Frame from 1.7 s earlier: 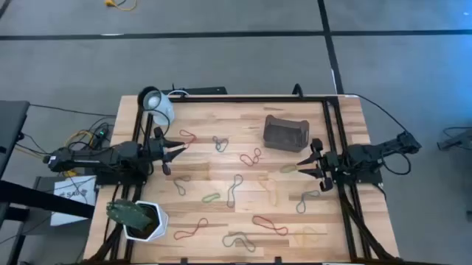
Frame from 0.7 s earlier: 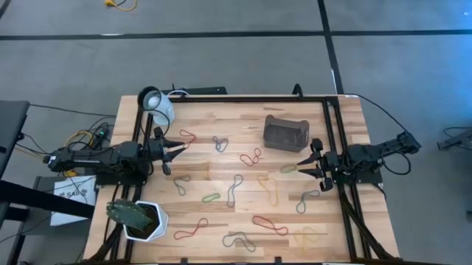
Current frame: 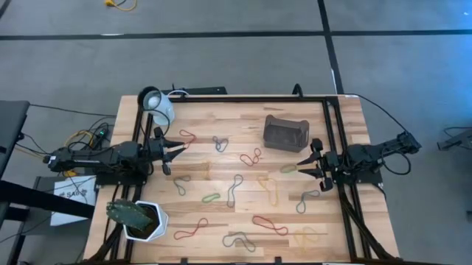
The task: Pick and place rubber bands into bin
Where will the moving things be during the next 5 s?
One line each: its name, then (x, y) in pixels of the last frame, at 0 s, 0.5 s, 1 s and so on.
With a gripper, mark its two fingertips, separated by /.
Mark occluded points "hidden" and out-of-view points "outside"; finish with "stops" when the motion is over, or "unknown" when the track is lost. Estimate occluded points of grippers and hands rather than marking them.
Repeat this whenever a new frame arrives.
robot's left gripper: (185, 144)/(186, 148) (185, 144)/(186, 148) (185, 144)/(186, 148) (185, 144)/(186, 148) (185, 144)/(186, 148) (185, 144)/(186, 148) (185, 144)/(186, 148) (185, 143)/(186, 147) (183, 141)/(184, 145) (183, 139)/(184, 143) (178, 130)/(180, 134)
robot's right gripper: (298, 170)/(297, 165) (298, 170)/(297, 165) (298, 170)/(297, 165) (298, 170)/(297, 165) (298, 170)/(297, 165) (298, 170)/(297, 165) (298, 170)/(297, 165) (298, 170)/(297, 165) (298, 170)/(297, 165) (298, 170)/(297, 164) (305, 163)/(304, 158)

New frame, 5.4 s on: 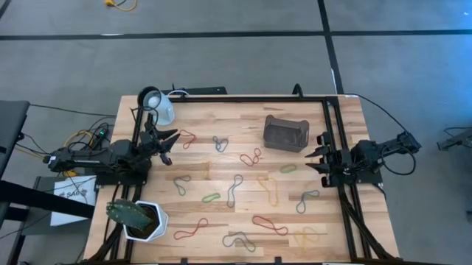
robot's right gripper: (306, 163)/(305, 157) (306, 156)/(306, 151) (291, 147)/(292, 142) (305, 170)/(308, 165) (316, 172)/(319, 168) (313, 159)/(317, 156) (310, 161)/(314, 158) (307, 164)/(310, 160) (314, 164)/(318, 162) (307, 164)/(310, 161) (304, 166)/(306, 164)

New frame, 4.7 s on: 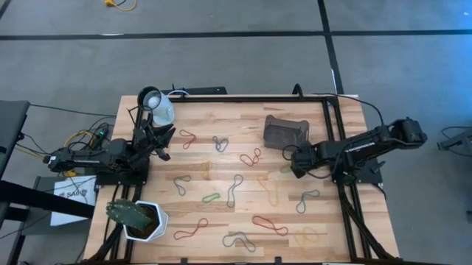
yellow rubber band: (287, 169) (287, 169) (286, 167) (280, 146) hidden hidden hidden hidden hidden hidden (298, 136)
robot's right gripper: (306, 164)/(309, 161) (303, 165)/(304, 165) (292, 170)/(292, 170) (282, 143)/(282, 143) (291, 135)/(291, 135) (302, 135)/(302, 135) (304, 137)/(304, 137) (304, 137)/(304, 137) (301, 134)/(303, 131) (274, 162)/(275, 158) (261, 182)/(263, 179)

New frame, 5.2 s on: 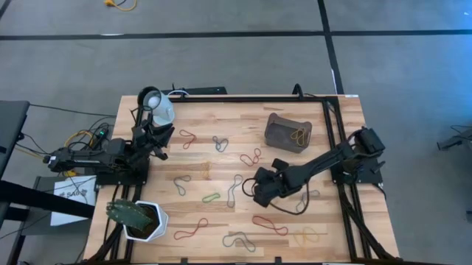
robot's right gripper: (262, 184)/(263, 181) (262, 186)/(263, 183) (261, 186)/(262, 186) (280, 152)/(280, 152) (308, 121)/(308, 121) (305, 131)/(305, 131) (302, 135)/(302, 135) (304, 120)/(304, 120) (305, 119)/(305, 119) (301, 132)/(301, 132) (303, 140)/(303, 140)

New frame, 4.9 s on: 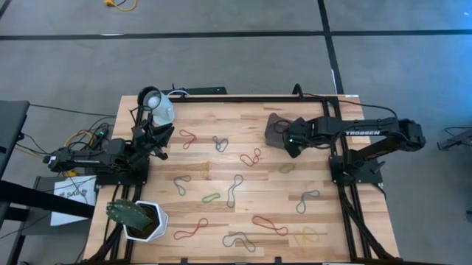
robot's left gripper: (173, 124)/(174, 127) (173, 124)/(174, 127) (173, 124)/(174, 127) (173, 124)/(174, 127) (173, 124)/(174, 127) (173, 124)/(175, 127) (174, 125)/(175, 128) (173, 125)/(175, 127) (177, 129)/(179, 131) (181, 135)/(182, 137) (178, 134)/(179, 137)
robot's right gripper: (302, 139)/(302, 139) (301, 139)/(301, 139) (300, 140)/(300, 140) (298, 142)/(299, 141) (294, 139)/(297, 136) (285, 139)/(288, 135) (300, 204)/(300, 200) (302, 233)/(303, 228) (305, 236)/(308, 233) (309, 246)/(312, 244) (308, 246)/(311, 244)

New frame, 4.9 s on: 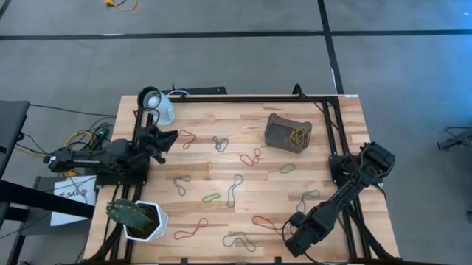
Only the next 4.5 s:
yellow rubber band: hidden hidden hidden hidden hidden hidden (296, 133) (302, 144) (302, 144) hidden
robot's left gripper: (178, 132)/(179, 134) (184, 143)/(184, 146) (184, 143)/(184, 146) (178, 139)/(177, 142) (186, 127)/(186, 129) (197, 128)/(197, 130) (202, 131)/(203, 132) stops
robot's right gripper: (307, 246)/(310, 244) (301, 241)/(304, 239) (298, 236)/(301, 234) (298, 225)/(298, 225) (311, 207)/(311, 207) (296, 164)/(296, 164) (311, 128)/(311, 128) (306, 122)/(306, 122) (302, 129)/(302, 129) (298, 138)/(301, 136)

